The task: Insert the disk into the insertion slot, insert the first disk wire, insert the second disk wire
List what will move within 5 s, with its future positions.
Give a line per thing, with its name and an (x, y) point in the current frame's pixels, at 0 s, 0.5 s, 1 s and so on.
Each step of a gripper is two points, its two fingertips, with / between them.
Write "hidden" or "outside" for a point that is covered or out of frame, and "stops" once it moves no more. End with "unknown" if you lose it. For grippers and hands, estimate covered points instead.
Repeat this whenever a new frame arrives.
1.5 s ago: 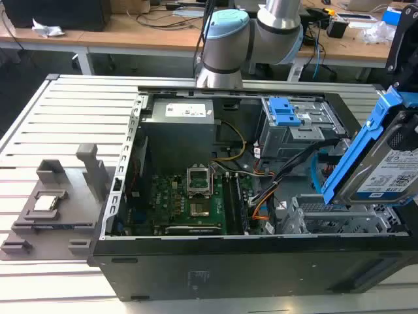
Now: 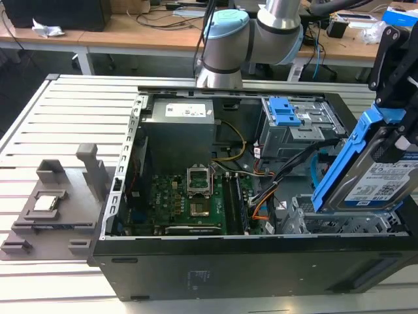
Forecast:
hard disk in blue caddy: (378, 162) (372, 164) (366, 166) (361, 167) (357, 170) (352, 175) (348, 181) (344, 185) (340, 189) (334, 201) (328, 215)
gripper: (367, 137)/(379, 156) (361, 143)/(372, 161) (354, 141)/(364, 158) (348, 143)/(358, 159) (345, 145)/(354, 162) (341, 152)/(350, 168) (338, 157)/(346, 173) (334, 163)/(342, 179) (331, 167)/(339, 184) stops

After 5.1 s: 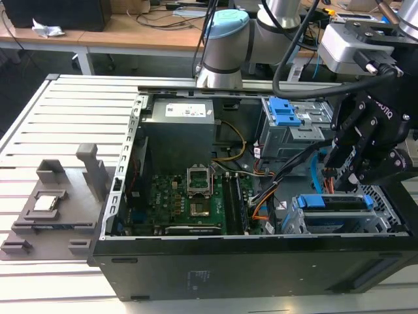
gripper: (330, 165)/(340, 186) (332, 170)/(337, 182) (334, 176)/(335, 176) (334, 176)/(335, 176) (337, 179)/(338, 179) (338, 185)/(338, 185) (346, 184)/(347, 184) (348, 183)/(348, 184) (348, 183)/(349, 184) (344, 175)/(344, 175) (337, 161)/(337, 161)

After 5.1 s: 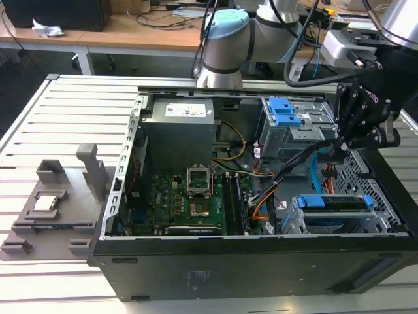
red and black power cable: (329, 174) (329, 174) (329, 174) (329, 174) (329, 174) (329, 174) (328, 175) (330, 178) (334, 182) (337, 186) (337, 186)
gripper: (335, 158)/(335, 158) (333, 153)/(333, 154) (330, 148)/(336, 160) (328, 152)/(334, 164) (327, 155)/(334, 167) (328, 155)/(334, 167) (330, 160)/(331, 163) (334, 168)/(336, 171) (343, 186)/(345, 190) (346, 190)/(348, 194) (344, 190)/(346, 194)

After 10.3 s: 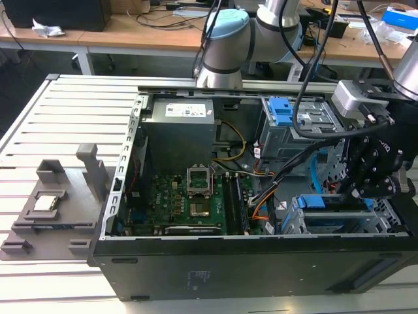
gripper: (342, 194)/(344, 198) (348, 183)/(352, 191) (357, 176)/(357, 177) (366, 164)/(366, 164) (366, 164)/(366, 164) (366, 164)/(366, 164) (365, 162)/(367, 166) (359, 155)/(365, 166) (331, 151)/(336, 161) (316, 149)/(320, 159) (314, 146)/(318, 156)

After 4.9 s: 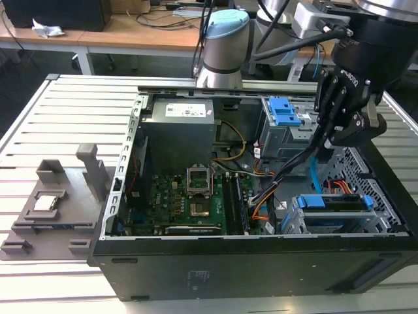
blue SATA cable: (316, 171) (315, 171) (315, 172) (315, 172) (315, 173) (319, 179) (320, 182) stops
gripper: (315, 146)/(319, 155) (311, 145)/(315, 155) (309, 149)/(313, 158) (310, 152)/(312, 155) (311, 154)/(312, 157) (316, 167)/(317, 170) (324, 181)/(325, 185) (324, 186)/(325, 189) (325, 189)/(326, 192) stops

